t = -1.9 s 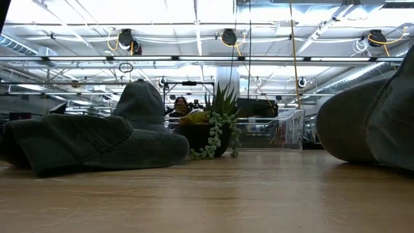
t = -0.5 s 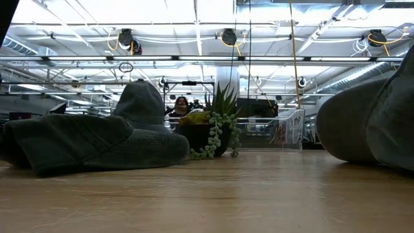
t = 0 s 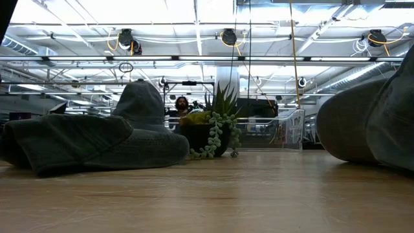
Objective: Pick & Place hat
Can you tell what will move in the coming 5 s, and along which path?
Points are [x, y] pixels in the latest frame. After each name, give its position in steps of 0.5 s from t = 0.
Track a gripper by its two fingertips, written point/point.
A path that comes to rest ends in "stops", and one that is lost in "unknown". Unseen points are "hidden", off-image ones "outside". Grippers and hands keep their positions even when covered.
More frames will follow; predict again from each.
grey baseball cap: hidden hidden [213, 3] [189, 8] [170, 39] [163, 79] [161, 96] [158, 90] [156, 100] [158, 107] [158, 110]
robot's left gripper: outside outside outside outside [178, 10]/[179, 10] [174, 48]/[174, 48] [175, 67]/[175, 67] [166, 56]/[166, 56] [160, 77]/[160, 77] [165, 76]/[168, 74] [185, 54]/[190, 47]

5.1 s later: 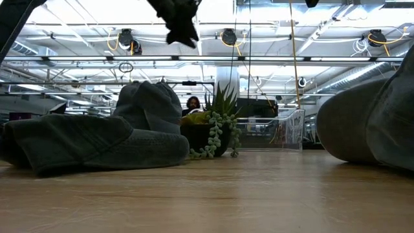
grey baseball cap: [158, 110] [158, 110] [158, 110] [146, 110] [138, 109] stops
grey baseball cap: [140, 109] [140, 109] [140, 109] [134, 110] [127, 110] stops
robot's left gripper: [194, 49]/[197, 42] [199, 76]/[201, 74] [191, 111]/[193, 111] [157, 114]/[161, 114] [162, 106]/[165, 106] [183, 65]/[186, 62] outside outside outside outside outside

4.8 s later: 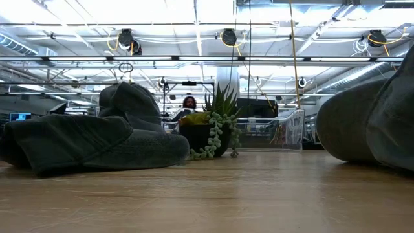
grey baseball cap: [380, 119] [380, 119] [380, 119] [379, 119] [375, 120] [369, 108] [354, 50] [329, 21] [293, 13] [258, 5] hidden
black cap: hidden hidden hidden hidden hidden hidden [377, 126] [365, 126] [362, 132] [360, 139] [359, 141]
robot's right gripper: outside outside [340, 15]/[367, 28] [335, 70]/[364, 79] [348, 110]/[369, 115] [356, 82]/[356, 83] outside outside outside outside outside

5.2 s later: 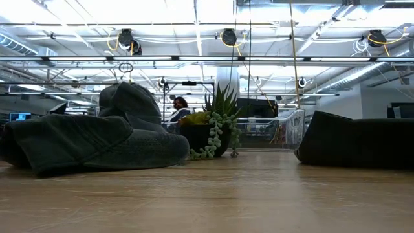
grey baseball cap: hidden hidden hidden [225, 0] [213, 0] [193, 1] [173, 1] [179, 8] [184, 14] [186, 7] [216, 12]

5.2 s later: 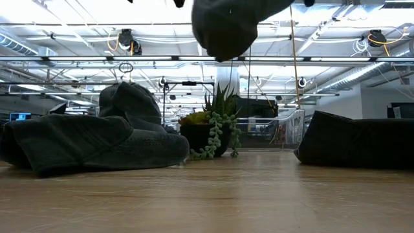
grey baseball cap: [234, 18] [235, 10] [232, 12] [232, 12] [234, 9] [227, 2] [197, 0] [184, 16] [170, 31] [162, 52] [155, 76]
robot's left gripper: outside outside [199, 6]/outside [208, 9]/outside outside outside outside outside outside [177, 26]/[178, 24] [168, 47]/[169, 46]

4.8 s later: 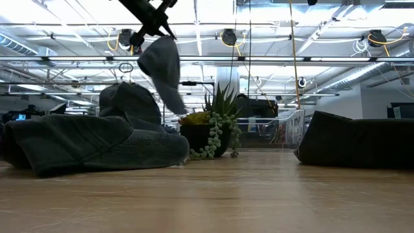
grey baseball cap: [162, 70] [159, 87] [159, 98] [158, 102] [158, 104] [159, 107] stops
robot's left gripper: [174, 42]/[175, 41] [177, 55]/[178, 54] [165, 72]/[166, 71] [169, 70]/[177, 64] [182, 56]/[194, 42] [181, 87]/[191, 82] [161, 101]/[167, 100] [198, 49]/[202, 44] outside outside outside

